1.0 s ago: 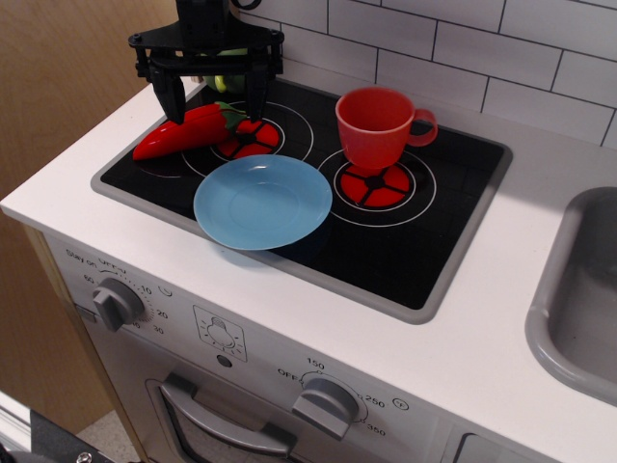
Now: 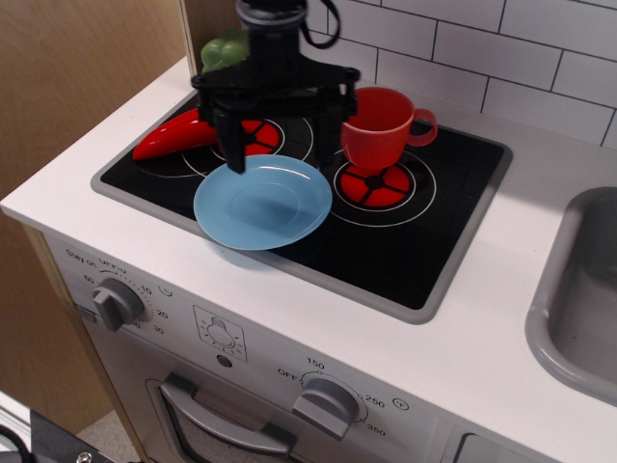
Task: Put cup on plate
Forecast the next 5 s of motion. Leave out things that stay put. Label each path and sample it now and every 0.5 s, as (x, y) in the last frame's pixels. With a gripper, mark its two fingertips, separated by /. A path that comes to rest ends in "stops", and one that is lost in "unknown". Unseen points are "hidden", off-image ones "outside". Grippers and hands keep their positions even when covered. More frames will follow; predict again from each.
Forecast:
red cup: (380, 127) (380, 127) (380, 127) (380, 127) (380, 127) (375, 131) (369, 134) (371, 138) (379, 142) (332, 150) (274, 148)
black robot gripper: (238, 173)/(323, 165) (318, 190)/(399, 169) (404, 186)/(461, 143) (434, 178)/(471, 128) (435, 158)/(461, 105) (421, 170)/(445, 124) (407, 181)/(430, 144) (420, 184)/(439, 164) (434, 192)/(452, 180) (388, 206)/(409, 193) (331, 195)/(351, 179)

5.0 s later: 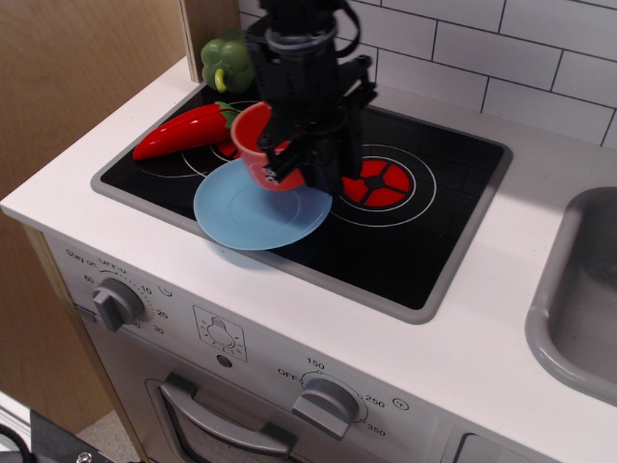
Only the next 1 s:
red cup: (274, 148) (252, 168) (251, 179)
black robot gripper: (331, 195)/(351, 179) (307, 214)/(328, 199) (291, 238)/(332, 204)

